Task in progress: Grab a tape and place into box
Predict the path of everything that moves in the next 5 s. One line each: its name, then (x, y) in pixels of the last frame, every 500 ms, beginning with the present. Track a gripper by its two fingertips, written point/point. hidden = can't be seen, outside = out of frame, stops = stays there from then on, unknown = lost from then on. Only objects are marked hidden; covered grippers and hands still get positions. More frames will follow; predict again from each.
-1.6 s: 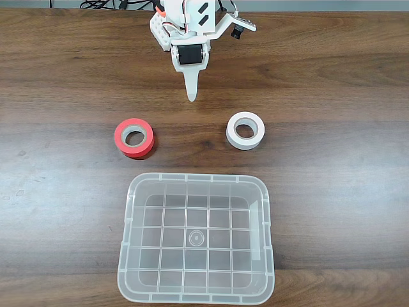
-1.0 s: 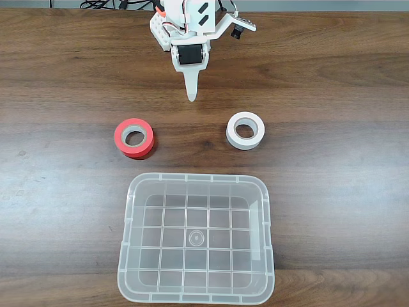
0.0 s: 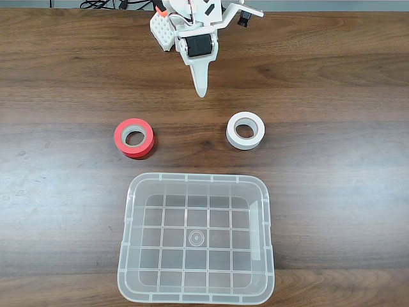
white tape roll: (245, 130) (245, 130) (245, 130) (245, 130) (245, 130) (245, 130) (243, 130) (236, 127) (238, 120) (231, 105) (209, 126)
gripper: (202, 98)/(202, 98) (214, 90)/(214, 90) (220, 91)/(220, 91) (234, 114)/(234, 114) (241, 136)/(241, 136) (248, 135)/(262, 150) (241, 135)/(255, 152) (241, 139)/(243, 142) (243, 138)/(245, 141) (251, 111)/(254, 114) (207, 126)/(209, 129)

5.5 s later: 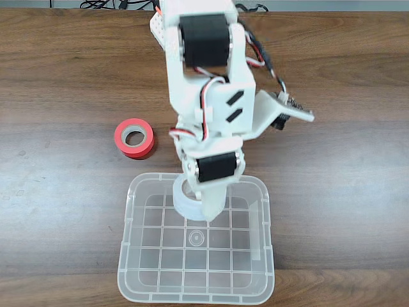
white tape roll: (199, 195) (192, 215) (185, 236) (183, 240) stops
gripper: (205, 208)/(207, 211) (195, 228)/(196, 232) (191, 224)/(198, 247) (191, 210)/(197, 233) (196, 138)/(196, 139) (216, 37)/(217, 37) (202, 56)/(202, 57) (185, 95)/(185, 96) (184, 99)/(185, 99) stops

